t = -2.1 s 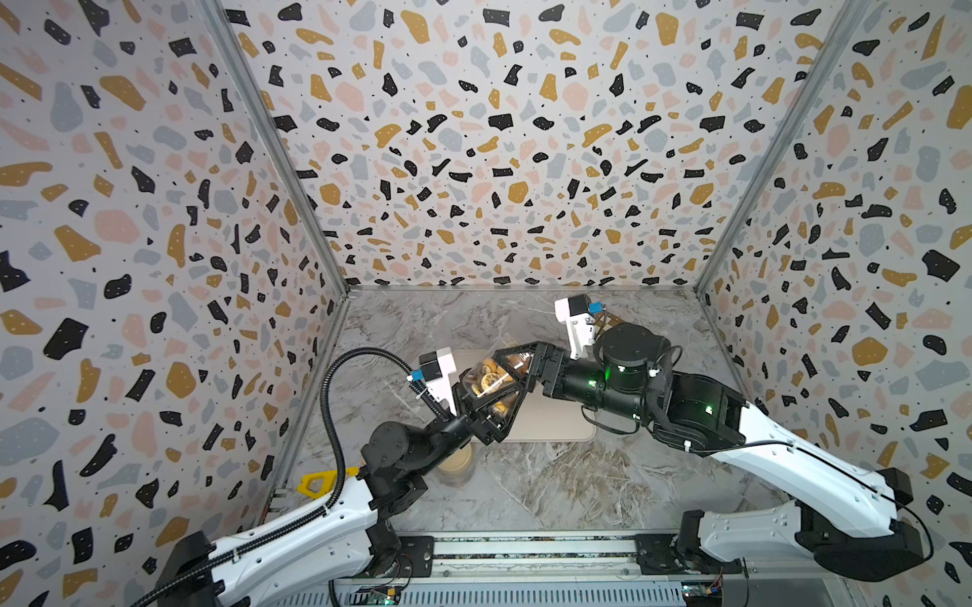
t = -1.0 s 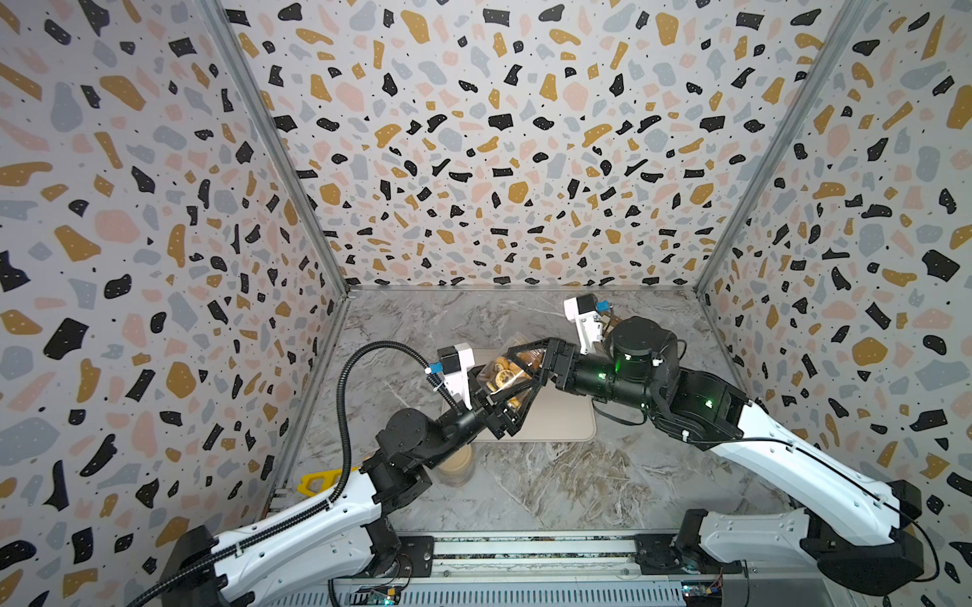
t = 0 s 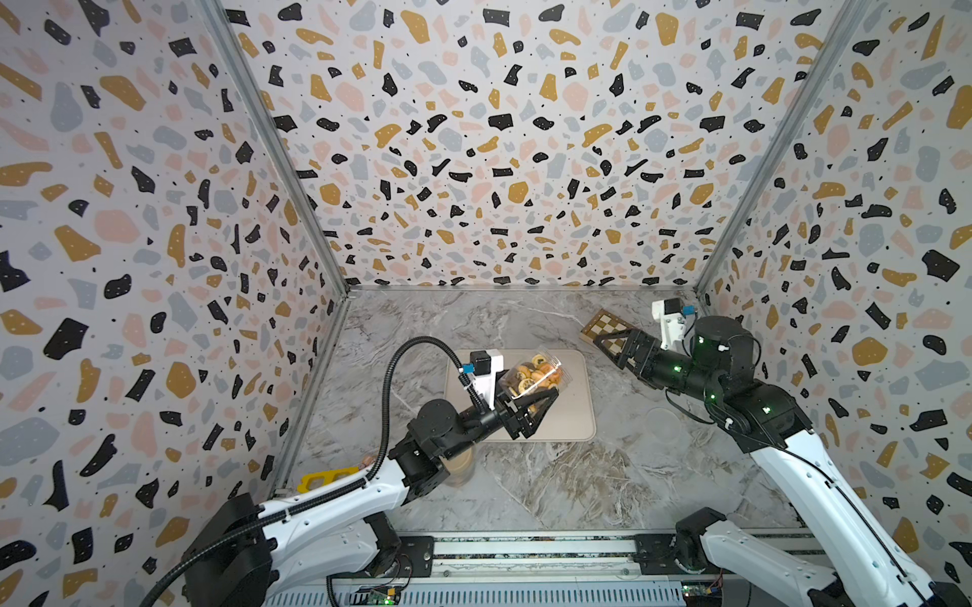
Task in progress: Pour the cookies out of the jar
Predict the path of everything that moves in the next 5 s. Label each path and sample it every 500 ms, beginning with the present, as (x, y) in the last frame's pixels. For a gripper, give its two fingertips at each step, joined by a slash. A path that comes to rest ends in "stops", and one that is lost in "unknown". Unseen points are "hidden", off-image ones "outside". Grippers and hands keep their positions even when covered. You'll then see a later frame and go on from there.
batch of assorted cookies: (532, 376) (521, 376) (520, 375) (525, 377) (529, 374) (526, 376) (530, 384) (530, 390) (530, 396) stops
robot's left gripper: (534, 371)/(555, 391) (523, 366)/(543, 394) (512, 364)/(527, 387) (528, 375)/(541, 395) (531, 369)/(544, 388) (526, 376)/(540, 394) (529, 383)/(542, 399) (528, 389)/(542, 404) (524, 395)/(540, 409) stops
robot's right gripper: (594, 340)/(617, 356) (607, 377)/(631, 393) (608, 386)/(633, 401) (614, 387)/(639, 402) (619, 387)/(644, 402) (620, 388)/(645, 403) (620, 391)/(645, 406) (624, 388)/(648, 404) stops

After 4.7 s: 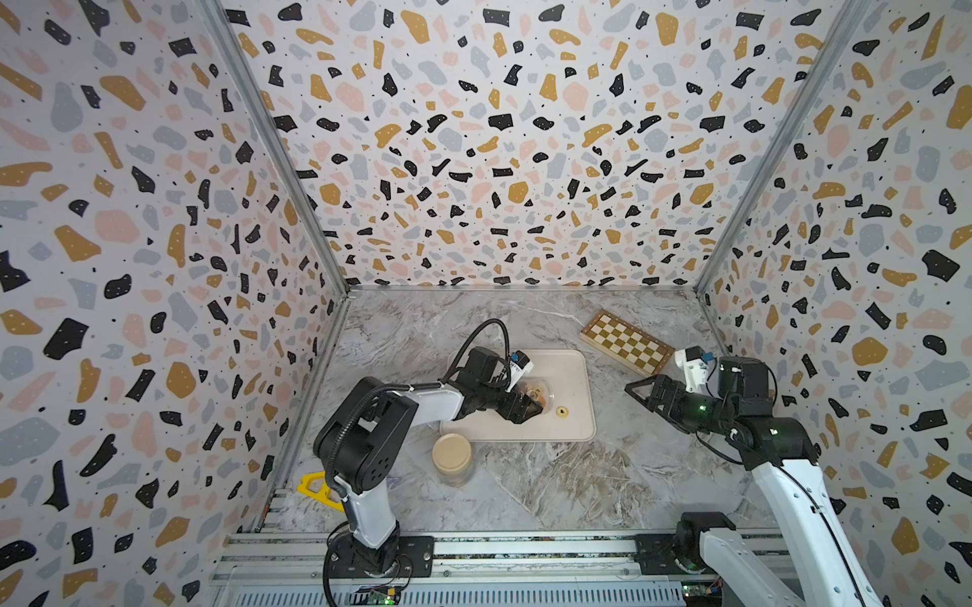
clear open jar: (527, 395) (530, 393) (533, 392) (532, 390) (533, 391) (535, 390) (536, 385) (536, 384) stops
batch of assorted cookies: (532, 398) (534, 397) (537, 396) (536, 396) (539, 398) (550, 399) (556, 400) (556, 401) stops

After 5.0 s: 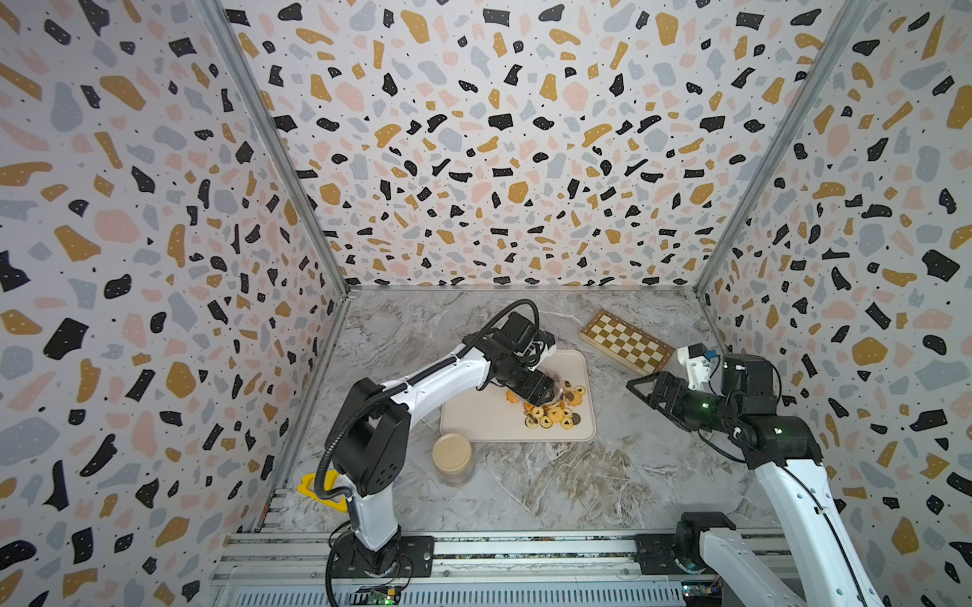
clear open jar: (539, 378) (541, 365) (526, 364) (519, 361) (526, 367) (527, 367) (526, 375) (529, 377) (537, 378) (579, 393) (630, 420)
robot's left gripper: (528, 383)/(553, 399) (531, 362)/(554, 382) (528, 354)/(545, 377) (522, 359)/(538, 383) (534, 364)/(547, 389) (539, 366)/(551, 393) (536, 368)/(550, 392) (538, 369)/(553, 394) (535, 373)/(554, 401) (498, 372)/(528, 395) (412, 397)/(455, 402)
robot's right gripper: (628, 384)/(651, 401) (617, 362)/(626, 376) (574, 361)/(581, 371) (558, 366)/(569, 375) (528, 367)/(543, 379) (526, 366)/(535, 374) (522, 366)/(538, 377) (523, 368)/(538, 379) (530, 361)/(544, 373) (565, 360)/(586, 371) (621, 419)/(657, 428)

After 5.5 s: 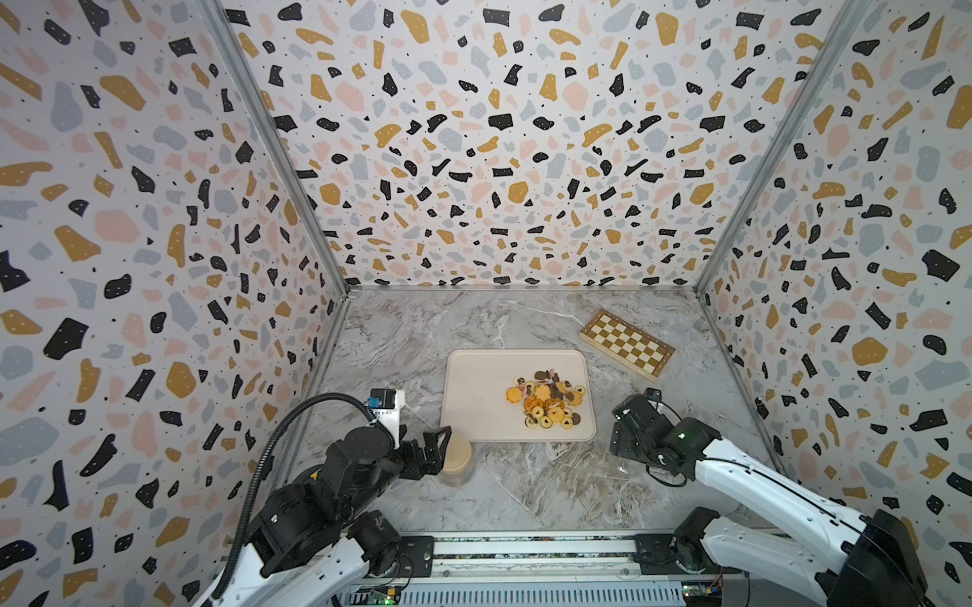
robot's left gripper: (408, 428)/(450, 430) (406, 432)/(447, 433) (408, 433)/(449, 435) (408, 433)/(450, 434) (400, 420)/(444, 415) (384, 434)/(423, 409) (378, 448)/(413, 416) (364, 453)/(402, 421) stops
robot's right gripper: (617, 439)/(653, 448) (622, 433)/(660, 446) (618, 432)/(660, 444) (626, 426)/(671, 440) (538, 442)/(581, 428) (499, 462)/(541, 441) (447, 471)/(486, 443) (439, 465)/(477, 438) (433, 463)/(470, 437) (429, 466)/(467, 440) (424, 468)/(461, 441)

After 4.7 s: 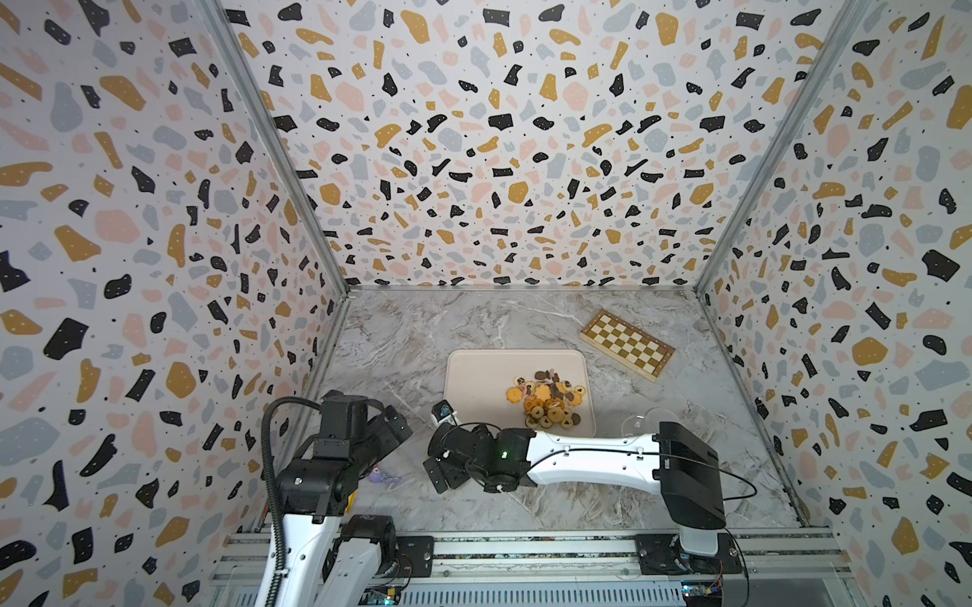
cookie jar with beige lid: hidden hidden hidden hidden hidden (532, 401) (521, 419) (521, 417) (530, 401) stops
robot's left gripper: (365, 450)/(402, 419) (368, 450)/(405, 420) (369, 453)/(405, 422) (375, 455)/(410, 424) (437, 401)/(455, 391) (492, 424)/(509, 461) (501, 411)/(519, 457) (506, 409)/(522, 456) (488, 402)/(512, 440) (516, 394)/(537, 433) (509, 390)/(529, 430)
robot's right gripper: (429, 467)/(467, 441) (425, 474)/(462, 445) (428, 475)/(464, 446) (436, 471)/(469, 446) (510, 390)/(544, 385) (534, 382)/(556, 385) (516, 412)/(535, 411) (512, 404)/(529, 407) (524, 384)/(541, 392) stops

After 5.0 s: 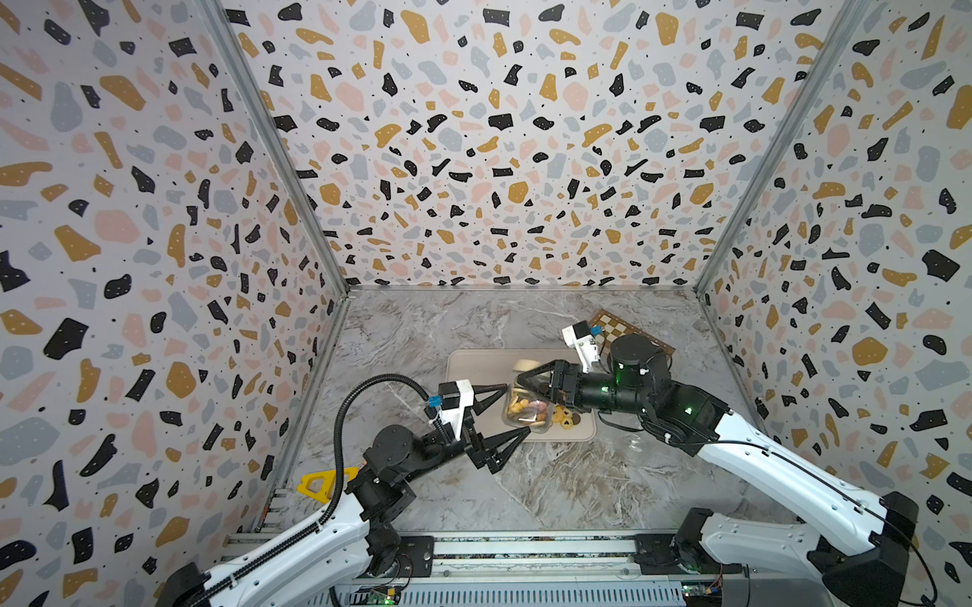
cookie jar with beige lid: (530, 395) (530, 390) (530, 385) (530, 381) (525, 380) (520, 389) (519, 408) (509, 429) (495, 399) (493, 405) (491, 410)
robot's left gripper: (509, 390)/(529, 430) (525, 394)/(549, 427) (527, 381)/(555, 409) (522, 378)/(547, 396) (532, 389)/(546, 406) (524, 395)/(540, 414) (503, 410)/(531, 439) (497, 417)/(522, 448) (482, 392)/(507, 406) (485, 398)/(506, 414) (482, 406)/(504, 422)
robot's right gripper: (519, 379)/(537, 388) (528, 382)/(549, 392) (531, 365)/(549, 380) (524, 360)/(540, 374) (514, 365)/(526, 377) (517, 370)/(527, 379) (528, 354)/(549, 370) (529, 369)/(555, 386) (539, 371)/(555, 383) (481, 372)/(515, 371) (470, 385)/(509, 377)

